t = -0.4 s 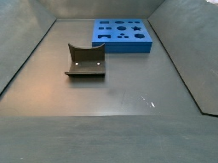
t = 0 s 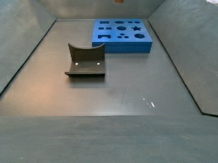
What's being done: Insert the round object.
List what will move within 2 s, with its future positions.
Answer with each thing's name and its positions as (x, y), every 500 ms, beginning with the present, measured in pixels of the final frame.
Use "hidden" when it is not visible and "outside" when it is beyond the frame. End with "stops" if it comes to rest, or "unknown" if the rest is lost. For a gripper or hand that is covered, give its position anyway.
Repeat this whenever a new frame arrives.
brown cylinder peg: (119, 1) (119, 8) (120, 11) (121, 14) (123, 17)

